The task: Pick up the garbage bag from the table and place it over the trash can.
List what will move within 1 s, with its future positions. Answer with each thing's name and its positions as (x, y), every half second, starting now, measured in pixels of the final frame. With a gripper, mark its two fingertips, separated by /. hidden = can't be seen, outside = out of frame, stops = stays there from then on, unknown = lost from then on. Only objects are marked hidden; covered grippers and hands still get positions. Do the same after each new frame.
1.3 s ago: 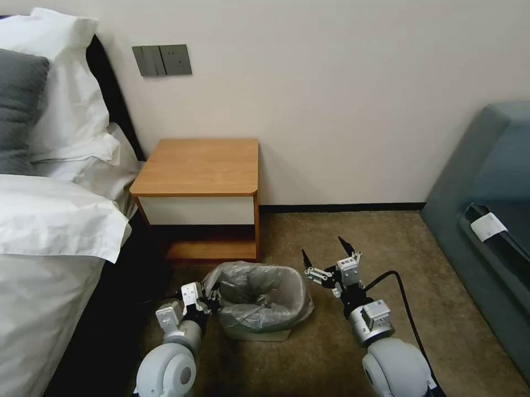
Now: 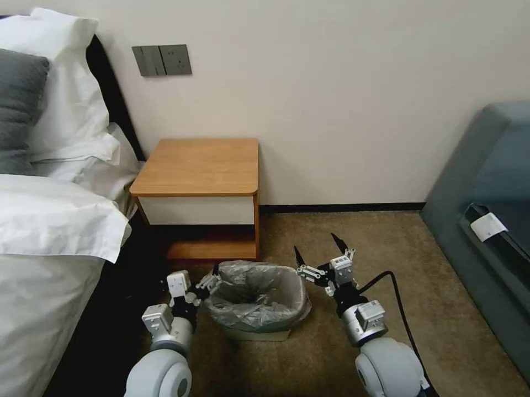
robot's left gripper: (183, 269)/(217, 261) (173, 246)/(209, 246) (171, 253)/(206, 251)
robot's right gripper: (333, 236)/(296, 248) (370, 249)/(330, 252) (370, 243)/(329, 252)

